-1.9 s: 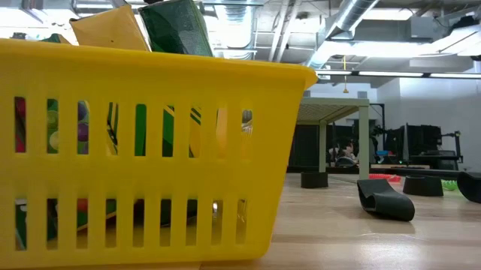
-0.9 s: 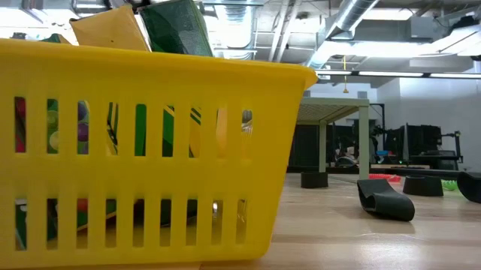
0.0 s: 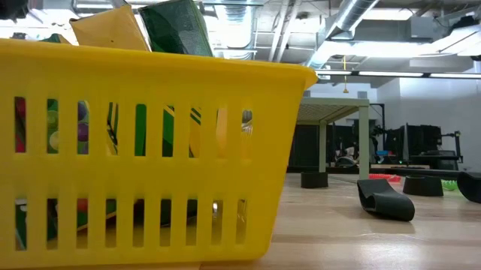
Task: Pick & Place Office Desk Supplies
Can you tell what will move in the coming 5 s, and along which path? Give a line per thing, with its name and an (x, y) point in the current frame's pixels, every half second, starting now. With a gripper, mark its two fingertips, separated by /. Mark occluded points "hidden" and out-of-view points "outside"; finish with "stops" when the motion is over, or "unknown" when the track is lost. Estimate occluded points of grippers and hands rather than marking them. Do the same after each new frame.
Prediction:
black rubber band: (475, 187) (475, 187) (475, 187) (475, 187) (475, 187) (464, 154) (451, 112) hidden hidden hidden hidden

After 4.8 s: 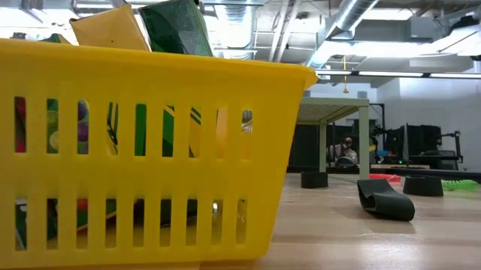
right gripper: outside outside outside outside outside outside outside (425, 117)/(470, 122) (430, 167)/(470, 168) (423, 191)/(461, 197) (417, 191)/(428, 192)

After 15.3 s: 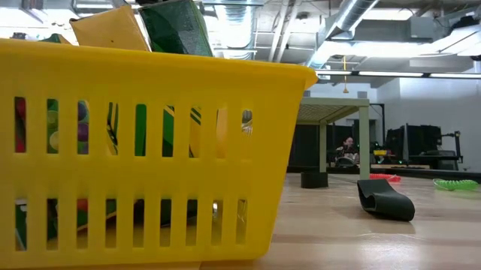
black rubber band: (386, 201) (386, 201) (386, 201) (386, 201) (386, 201) (386, 201) (386, 201) (393, 203) (350, 176) hidden hidden
right gripper: outside outside outside outside outside (412, 41)/(405, 40) (356, 119)/(383, 131) (364, 193)/(397, 193) (351, 178)/(365, 176) outside outside

